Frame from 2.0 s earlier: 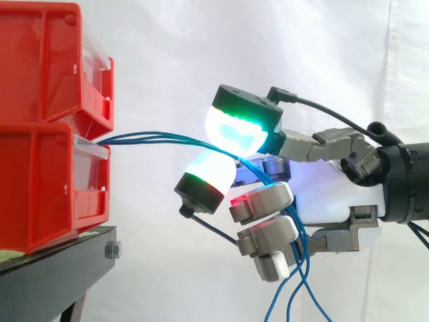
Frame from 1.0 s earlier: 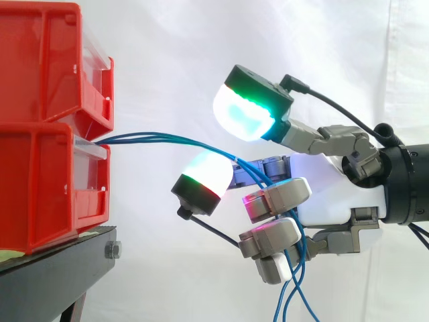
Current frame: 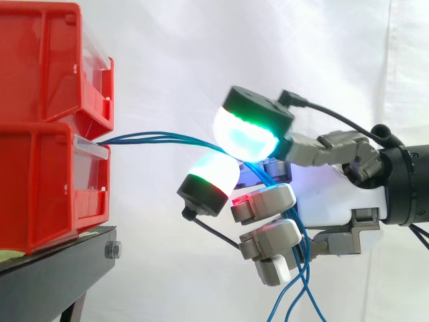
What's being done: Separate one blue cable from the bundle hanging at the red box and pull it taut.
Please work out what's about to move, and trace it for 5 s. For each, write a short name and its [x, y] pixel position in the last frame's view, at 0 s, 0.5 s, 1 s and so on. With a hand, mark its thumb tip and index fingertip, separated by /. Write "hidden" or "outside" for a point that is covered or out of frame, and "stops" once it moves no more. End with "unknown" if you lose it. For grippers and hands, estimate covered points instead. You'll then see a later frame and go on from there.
five-fingered robot hand: [237, 154]/[223, 158] [234, 151]/[223, 158] [230, 149]/[223, 158] [231, 150]/[223, 158] [239, 160]/[223, 159] [259, 184]/[223, 158] [233, 142]/[219, 158] [230, 152]/[224, 160] [232, 152]/[224, 160] [234, 152]/[225, 160] [236, 153]/[225, 160]

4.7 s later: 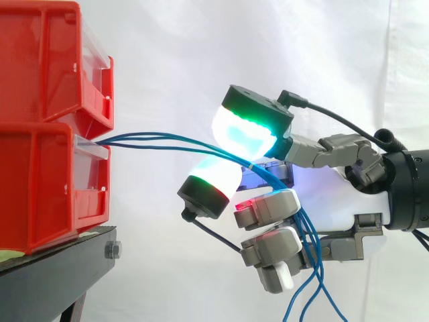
blue cable: [252, 168] [250, 169] [248, 170] [246, 172] [244, 175] [244, 173] [245, 171] stops
blue cable: [255, 166] [253, 168] [252, 169] [252, 172] [251, 178] [250, 174] [249, 170] [251, 167] [251, 167] [252, 171] [252, 172]
five-fingered robot hand: [235, 152]/[225, 160] [235, 155]/[225, 161] [236, 158]/[225, 162] [241, 162]/[224, 161] [251, 172]/[223, 159] [247, 167]/[220, 158] [243, 160]/[218, 158] [243, 149]/[217, 158] [239, 152]/[219, 158] [242, 161]/[219, 157] [243, 162]/[219, 157]

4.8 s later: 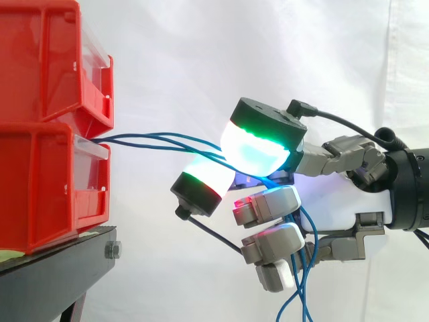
blue cable: [248, 167] [249, 166] [249, 166] [247, 166] [247, 167] [246, 170] [246, 174] [245, 177] [240, 181] [234, 184] [229, 185]
blue cable: [245, 169] [247, 167] [247, 168] [244, 169] [244, 170] [245, 172] [245, 175] [244, 178] [238, 180] [234, 184] [230, 186]
blue cable: [253, 176] [252, 166] [252, 167] [252, 172] [253, 171] [256, 174] [259, 176] [262, 178] [260, 180] [248, 200] [241, 208]
five-fingered robot hand: [245, 168]/[219, 157] [240, 152]/[219, 157] [237, 156]/[219, 157] [241, 161]/[221, 156] [240, 159]/[220, 156] [241, 163]/[219, 156] [241, 167]/[219, 157] [241, 168]/[218, 160] [237, 169]/[215, 169] [246, 194]/[218, 174] [249, 202]/[221, 177]

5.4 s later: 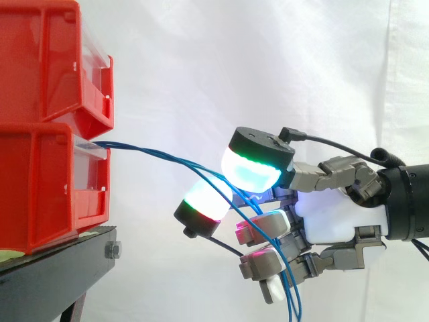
blue cable: [229, 184] [232, 191] [254, 181] [263, 177] [258, 151] [271, 160] [278, 173] [279, 176] [278, 174] [273, 164] [261, 156]
blue cable: [229, 187] [231, 192] [252, 182] [257, 188] [247, 201] [263, 181] [271, 173] [271, 171] [274, 172] [272, 172] [233, 197]
blue cable: [226, 199] [232, 207] [254, 197] [262, 196] [215, 202] [226, 197] [233, 194] [234, 194] [235, 197] [233, 198] [211, 202]
five-fingered robot hand: [244, 186]/[218, 181] [241, 183]/[219, 193] [252, 176]/[227, 176] [264, 184]/[236, 170] [276, 191]/[251, 155] [270, 156]/[250, 153] [268, 156]/[249, 160] [268, 154]/[249, 162] [267, 160]/[251, 161] [266, 153]/[250, 154] [265, 152]/[251, 153]

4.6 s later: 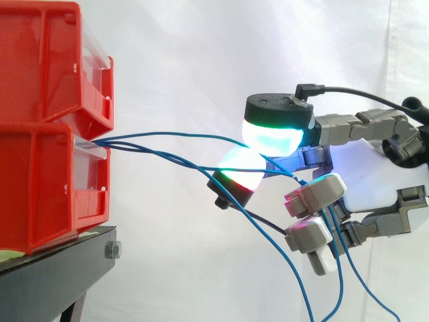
blue cable: [271, 162] [259, 154] [255, 155] [259, 170] [263, 184] [266, 193] stops
blue cable: [271, 172] [223, 203] [187, 217] [165, 216] [144, 214] [131, 213] stops
blue cable: [233, 199] [205, 203] [176, 217] [157, 218] [138, 218] [126, 218] stops
five-fingered robot hand: [265, 152]/[250, 152] [265, 152]/[251, 153] [264, 155]/[249, 155] [289, 181]/[274, 180] [313, 207]/[298, 206] [328, 222]/[313, 221] stops

